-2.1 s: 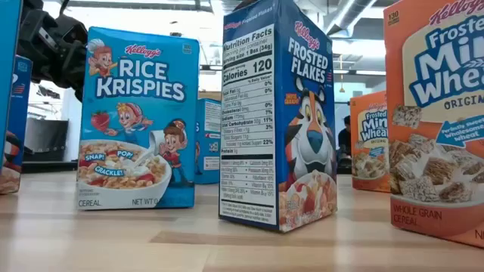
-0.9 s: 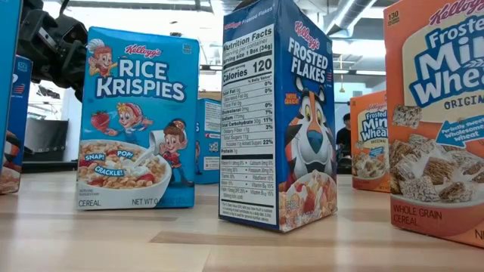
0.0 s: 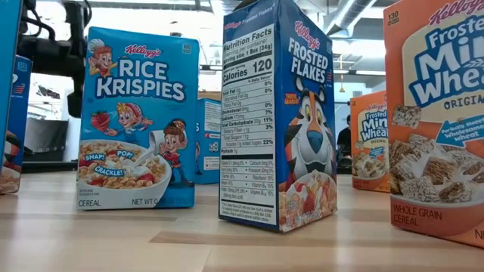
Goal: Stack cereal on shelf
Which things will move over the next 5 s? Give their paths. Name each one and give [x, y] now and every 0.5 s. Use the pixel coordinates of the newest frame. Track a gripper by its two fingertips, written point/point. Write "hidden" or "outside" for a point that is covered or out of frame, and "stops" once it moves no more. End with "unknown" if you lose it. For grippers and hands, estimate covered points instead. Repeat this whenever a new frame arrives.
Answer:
robot's left gripper: [134, 68]/[134, 68] [132, 81]/[132, 81] [133, 81]/[133, 81] [130, 44]/[126, 23] [127, 26]/outside [126, 18]/outside [134, 26]/outside [139, 6]/outside stops
robot's right gripper: [422, 56]/[415, 57] [422, 54]/[415, 57] [414, 7]/[408, 14] outside outside/[405, 1] [441, 7]/[440, 27] [400, 45]/[409, 72] [398, 78]/[414, 94] [368, 65]/[387, 86] [350, 42]/[367, 66] [383, 8]/[392, 31]

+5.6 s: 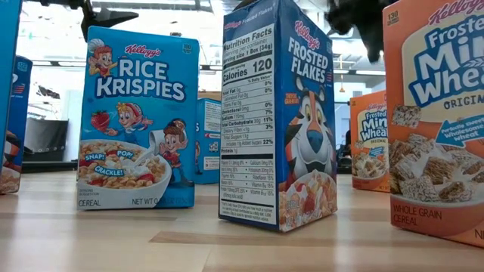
green cereal box: hidden hidden hidden hidden hidden hidden hidden [368, 98] [333, 42] [304, 0] hidden
robot's left gripper: [139, 14]/outside [139, 18]/outside [139, 19]/outside [139, 25]/outside stops
robot's right gripper: [378, 68]/[395, 73] [389, 78]/[414, 82] [380, 100]/[406, 102] [378, 115]/[404, 119] [387, 126]/[407, 127] [391, 120]/[409, 120] [394, 120]/[405, 120] [378, 83]/[385, 86] [327, 19]/[334, 28] outside/[307, 5] [274, 34]/[279, 40]

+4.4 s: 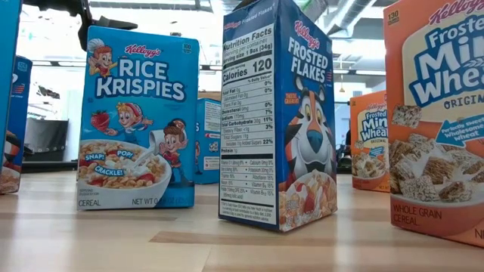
robot's left gripper: [138, 26]/outside [138, 26]/outside [138, 28]/outside [138, 27]/outside [138, 27]/outside [138, 27]/outside [160, 19]/outside outside [164, 9]/outside [164, 11]/outside [180, 24]/outside
robot's right gripper: outside/[312, 3] [278, 27]/[283, 34] [266, 52]/[270, 56] [263, 49]/[266, 53] [255, 47]/[260, 51] [248, 39]/[256, 46] [266, 12]/[276, 22] [273, 20]/[285, 29] [264, 48]/[277, 57] [260, 55]/[274, 65] [287, 39]/[300, 48]

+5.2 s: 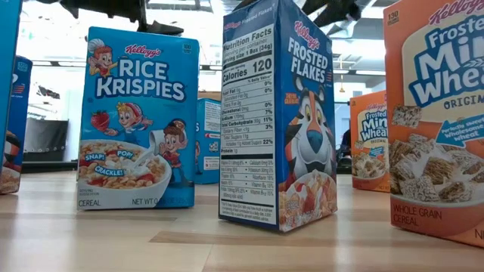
robot's left gripper: [184, 28]/outside [180, 23]/outside [179, 25]/outside [179, 24]/outside [184, 29]/[185, 2] [182, 29]/[183, 3] [182, 29]/[183, 3] [182, 30]/[183, 3] [181, 32]/[183, 6] [182, 34]/[183, 9] [188, 42]/[189, 17]
robot's right gripper: [298, 19]/[309, 30] [321, 6]/[329, 18] [316, 19]/[324, 29] [323, 19]/[333, 32] [297, 46]/[307, 56] [291, 39]/[305, 54] [276, 51]/[291, 64] [259, 59]/[275, 70] [247, 67]/[262, 75] stops

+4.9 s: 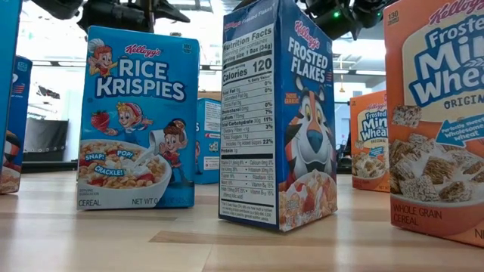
green cereal box: hidden hidden [230, 58] [203, 63] hidden hidden hidden hidden hidden hidden hidden
robot's left gripper: [188, 44]/[189, 19] [187, 42]/[188, 16] [186, 39]/[185, 11] [168, 25]/outside stops
robot's right gripper: [249, 70]/[259, 76] [248, 63]/[256, 69] [233, 52]/[239, 58] [203, 59]/[207, 64] [189, 72]/[193, 76] [189, 84]/[192, 88] [188, 85]/[192, 88] [188, 85]/[192, 90] [187, 86]/[192, 91] [195, 82]/[200, 90] [233, 71]/[237, 80]

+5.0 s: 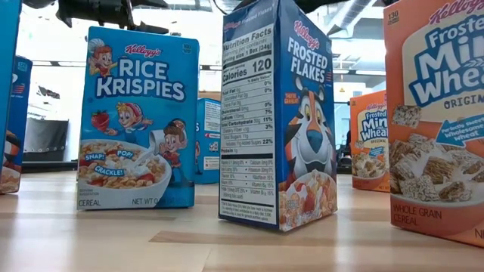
robot's left gripper: [168, 27]/[166, 2] [166, 52]/[168, 36] [181, 62]/[184, 50] [188, 75]/[191, 72] [193, 84]/[196, 82] [193, 82]/[196, 80] [189, 76]/[189, 76] [185, 84]/[185, 84] [194, 88]/[194, 88] [196, 88]/[196, 88] [200, 83]/[200, 83]
robot's right gripper: [233, 71]/[237, 80] [267, 33]/[268, 54] [279, 12]/[281, 31] [284, 6]/[287, 28] [284, 5]/[287, 27] [284, 3]/[287, 26] [284, 0]/[287, 24] [285, 2]/[287, 24] [285, 3]/[287, 25] outside/[286, 23] outside/[288, 21]

